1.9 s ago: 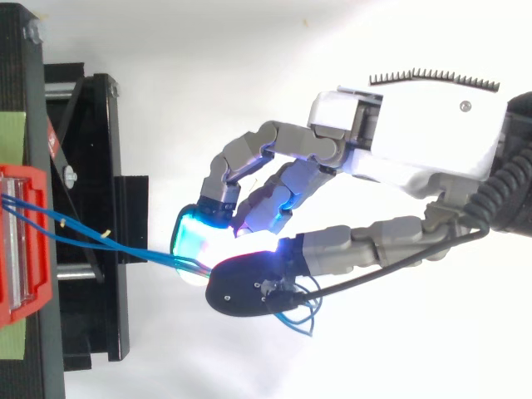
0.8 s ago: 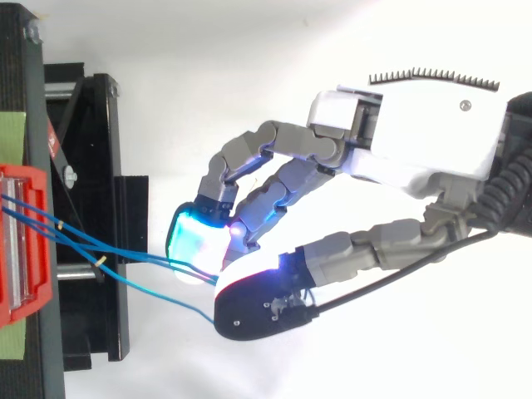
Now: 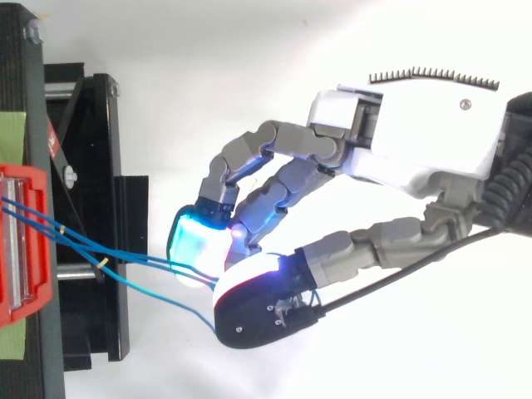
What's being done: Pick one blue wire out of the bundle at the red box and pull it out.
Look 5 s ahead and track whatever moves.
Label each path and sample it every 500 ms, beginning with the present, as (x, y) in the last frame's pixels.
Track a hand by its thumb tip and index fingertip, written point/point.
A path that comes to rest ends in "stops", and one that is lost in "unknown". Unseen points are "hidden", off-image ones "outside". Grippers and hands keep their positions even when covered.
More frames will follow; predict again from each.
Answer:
blue wire: (168, 265) (171, 271) (175, 273) (172, 274) (170, 275) (168, 271) (166, 272) (164, 276) (163, 282) (163, 286) (163, 289)
blue wire with yellow tag: (150, 293) (155, 308) (156, 308) (140, 290) (123, 272) (112, 257) (109, 255) stops
blue wire with yellow tag: (162, 260) (165, 267) (166, 267) (159, 272) (152, 278) (139, 275) (130, 263) (128, 259) stops
robot hand with glowing fingertips: (219, 298)/(194, 276) (217, 296)/(196, 283) (217, 298)/(198, 284) (218, 303)/(201, 287) (218, 308)/(203, 290) (213, 300)/(204, 290) (217, 311)/(203, 291) (218, 314)/(202, 294) (218, 320)/(199, 299) (219, 331)/(196, 304) (220, 343)/(193, 310)

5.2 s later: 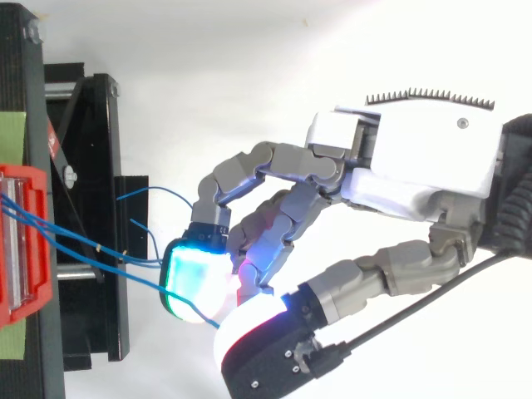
blue wire: (163, 291) (163, 292) (163, 294) (162, 295) (160, 301) (157, 311) (155, 321) (156, 335) (156, 351) (165, 338) (165, 338)
robot hand with glowing fingertips: (220, 347)/(191, 312) (221, 352)/(194, 316) (222, 356)/(196, 320) (222, 357)/(199, 326) (220, 353)/(200, 330) (217, 351)/(200, 334) (219, 358)/(202, 340) (230, 371)/(213, 350) (249, 389)/(229, 363) (267, 381)/(249, 359) (267, 381)/(249, 359)

